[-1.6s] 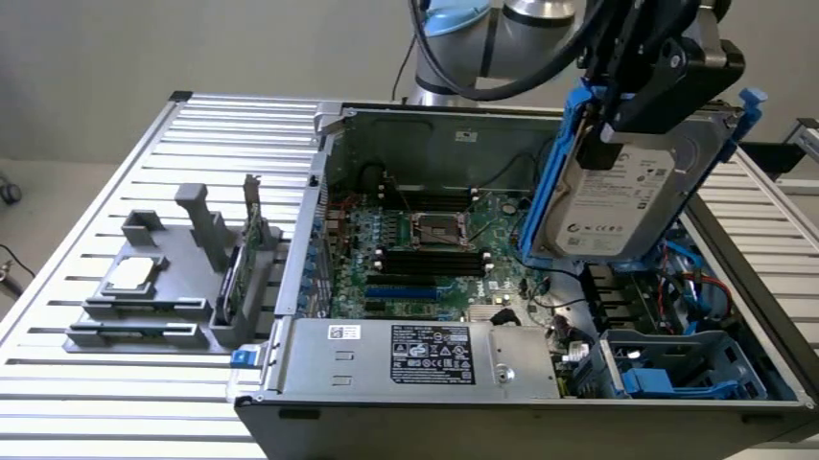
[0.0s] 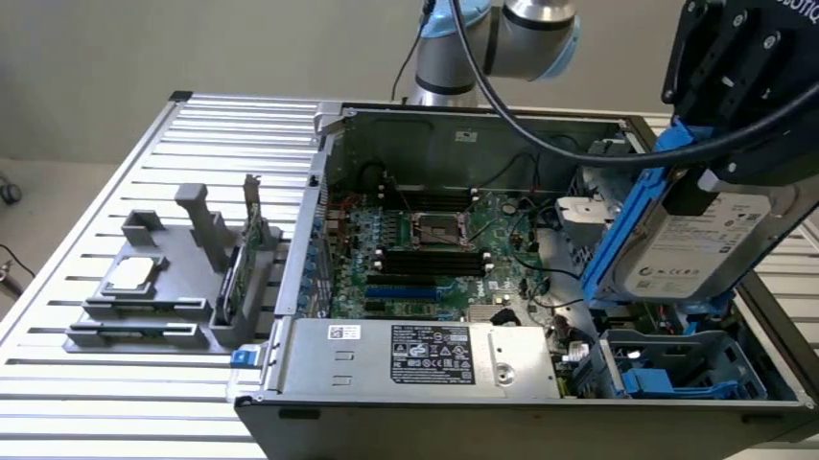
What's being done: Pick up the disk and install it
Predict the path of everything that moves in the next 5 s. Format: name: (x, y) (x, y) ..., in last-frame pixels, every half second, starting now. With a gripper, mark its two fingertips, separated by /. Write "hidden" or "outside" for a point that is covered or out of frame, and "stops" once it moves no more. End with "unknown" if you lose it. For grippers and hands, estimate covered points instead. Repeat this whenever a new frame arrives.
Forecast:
hard disk in blue caddy: (706, 227) (728, 239) (747, 250) (752, 260) (752, 268) (752, 275) (747, 281) (745, 286) (743, 290) stops
gripper: (663, 199)/(679, 224) (688, 210)/(705, 237) (706, 220)/(724, 248) (711, 231)/(729, 259) (716, 239)/(735, 267) (711, 247)/(729, 275) (708, 254)/(726, 283) (705, 260)/(723, 289) (705, 263)/(723, 292) stops

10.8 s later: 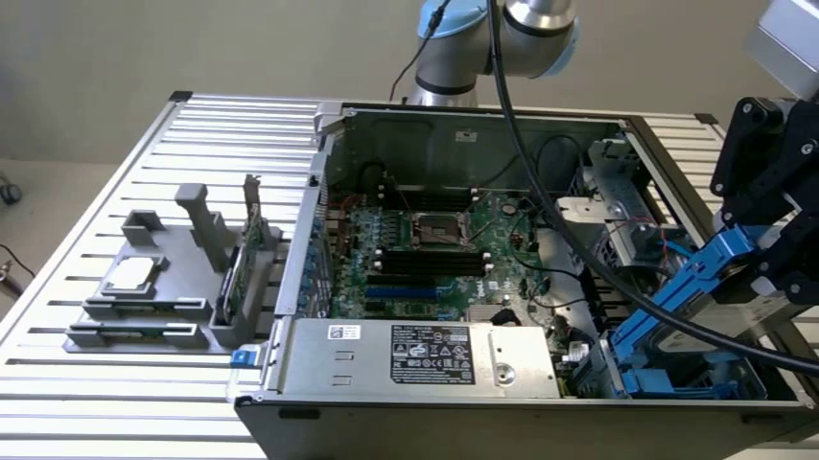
gripper: (706, 276)/(724, 306) (705, 278)/(723, 308) (703, 280)/(721, 310) (702, 282)/(720, 312) (701, 282)/(720, 312) (701, 283)/(719, 313) (700, 284)/(718, 314) (699, 283)/(716, 313) (697, 281)/(715, 311) (693, 285)/(709, 314) (692, 285)/(709, 314)

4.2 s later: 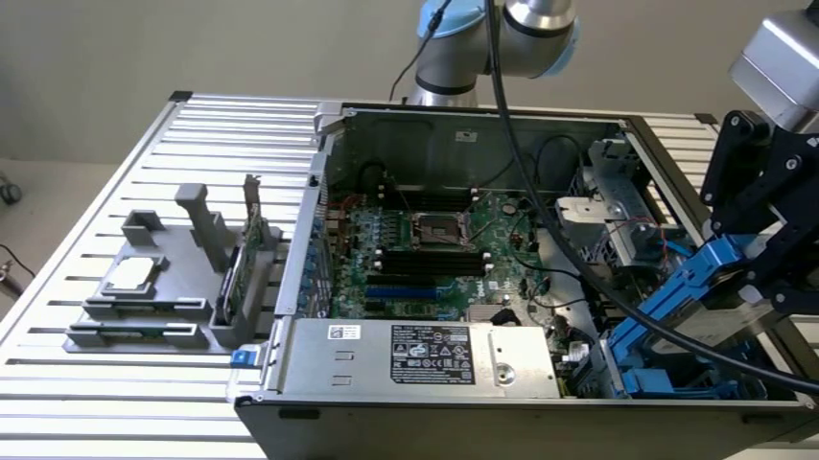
hard disk in blue caddy: (731, 305) (730, 305) (730, 305) (733, 301) (737, 296) (742, 291) (745, 291) (745, 295) (741, 299) stops
gripper: (696, 282)/(713, 312) (692, 285)/(709, 314) (693, 283)/(710, 312) (703, 273)/(721, 303) (705, 271)/(723, 301) (712, 265)/(731, 295) (713, 268)/(733, 299) (713, 272)/(732, 303) (708, 277)/(727, 307) stops

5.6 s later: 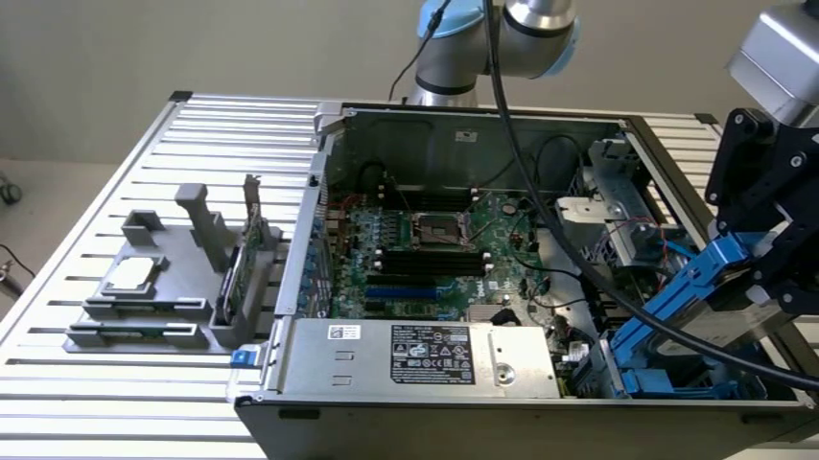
hard disk in blue caddy: (735, 305) (733, 306) (732, 307) (730, 309) (727, 311) (725, 313) (723, 314) (721, 314) (721, 314) (717, 316) (701, 329)
gripper: (702, 283)/(720, 313) (701, 284)/(718, 314) (698, 286)/(716, 315) (696, 287)/(713, 317) (693, 290)/(710, 319) (690, 293)/(706, 322) stops

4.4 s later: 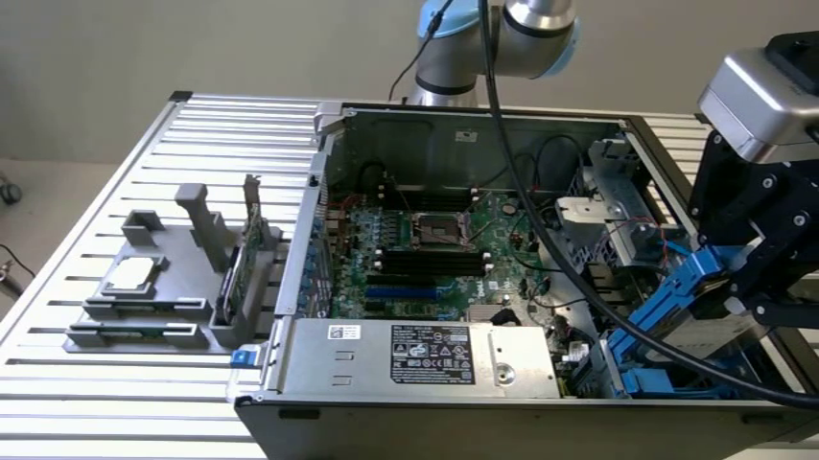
hard disk in blue caddy: (720, 313) (704, 326) (688, 339) (672, 352) (657, 365) stops
gripper: (686, 291)/(702, 320) (686, 290)/(703, 321) (684, 286)/(706, 325) (683, 286)/(705, 325) (678, 293)/(700, 331) (677, 308)/(688, 327) (685, 322)/(685, 322) (692, 326)/(693, 326) (699, 330)/(700, 330) (699, 335)/(699, 336) (695, 340)/(695, 341)

